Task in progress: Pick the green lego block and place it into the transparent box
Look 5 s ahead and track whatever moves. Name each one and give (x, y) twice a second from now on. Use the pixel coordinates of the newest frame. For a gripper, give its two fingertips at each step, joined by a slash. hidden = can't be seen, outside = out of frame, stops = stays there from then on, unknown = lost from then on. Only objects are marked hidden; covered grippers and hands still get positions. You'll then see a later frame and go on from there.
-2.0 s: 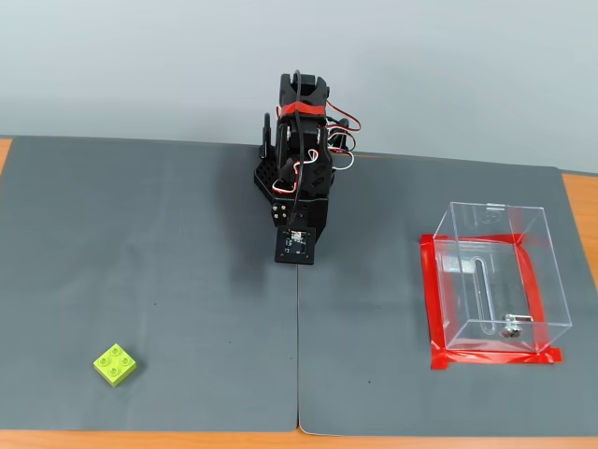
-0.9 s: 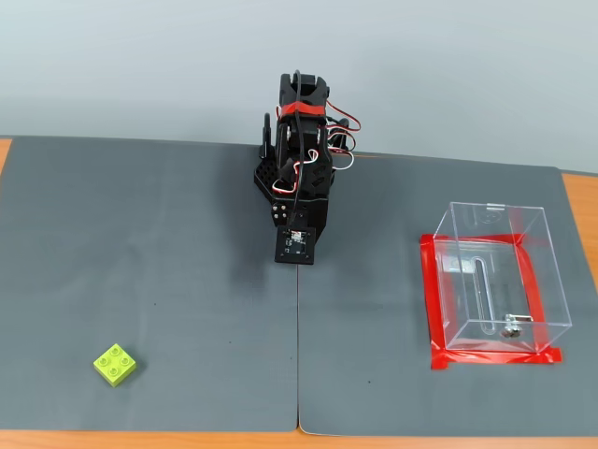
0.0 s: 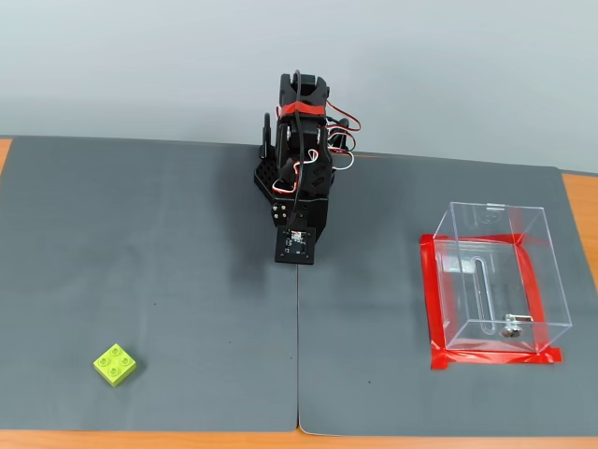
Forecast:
gripper: (298, 268)/(297, 268) (298, 268)/(297, 268) (305, 266)/(305, 266) (310, 264)/(310, 264) (263, 271)/(263, 271) (162, 283)/(162, 283) (124, 334)/(124, 334) (125, 346)/(94, 325) (124, 367)/(86, 342) (129, 376)/(92, 352) (128, 384)/(91, 359)

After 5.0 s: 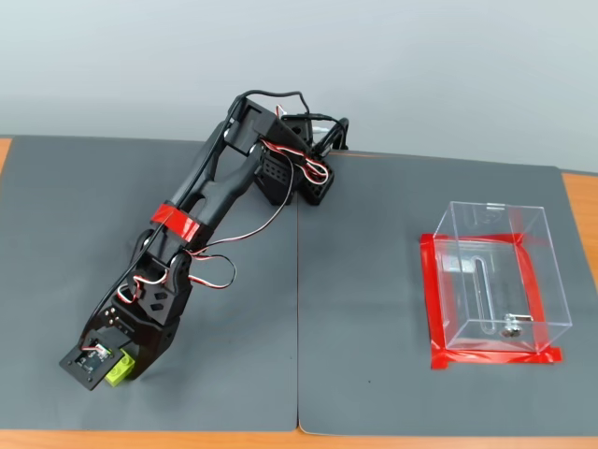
green lego block: (115, 365) (115, 365) (119, 370) (117, 362) (121, 322) (184, 291) (324, 270) (452, 235) (509, 205) (510, 222) (501, 250)
gripper: (128, 384)/(91, 359) (128, 386)/(91, 362) (128, 387)/(110, 375) (127, 386)/(112, 376) (119, 335)/(103, 324) (185, 309)/(163, 300) (344, 282)/(319, 282) (484, 237)/(469, 247) (527, 202)/(520, 214) (524, 230)/(517, 242) (526, 224)/(523, 236)

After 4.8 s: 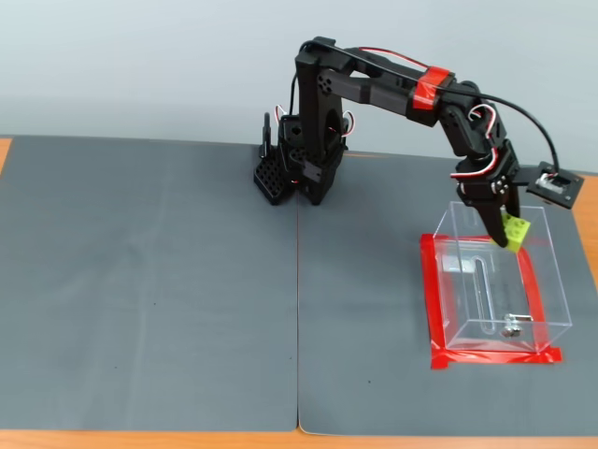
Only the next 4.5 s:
green lego block: (511, 232) (485, 278) (503, 290) stops
gripper: (524, 229)/(520, 242) (530, 223)/(525, 244) (527, 221)/(523, 235) (481, 217)/(480, 217) (360, 224)/(360, 224) (323, 237)/(323, 237) (294, 271)/(294, 271) (293, 284)/(293, 284) (294, 268)/(294, 268) (293, 268)/(293, 268)

